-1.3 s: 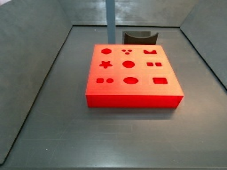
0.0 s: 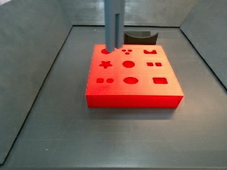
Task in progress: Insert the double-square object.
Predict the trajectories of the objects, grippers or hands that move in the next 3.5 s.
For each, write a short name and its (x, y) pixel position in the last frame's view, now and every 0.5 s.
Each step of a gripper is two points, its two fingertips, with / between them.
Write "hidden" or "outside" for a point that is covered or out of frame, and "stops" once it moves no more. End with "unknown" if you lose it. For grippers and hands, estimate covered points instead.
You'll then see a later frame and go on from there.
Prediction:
blue-gray double-square peg: (115, 14) (128, 16) (142, 16) (152, 21) (160, 27) (163, 32) (162, 38) (162, 43)
robot gripper: outside outside outside (160, 9)/(157, 6) (165, 12)/(163, 9) (168, 20)/(166, 16) (167, 29)/(165, 25) (166, 37)/(164, 32)

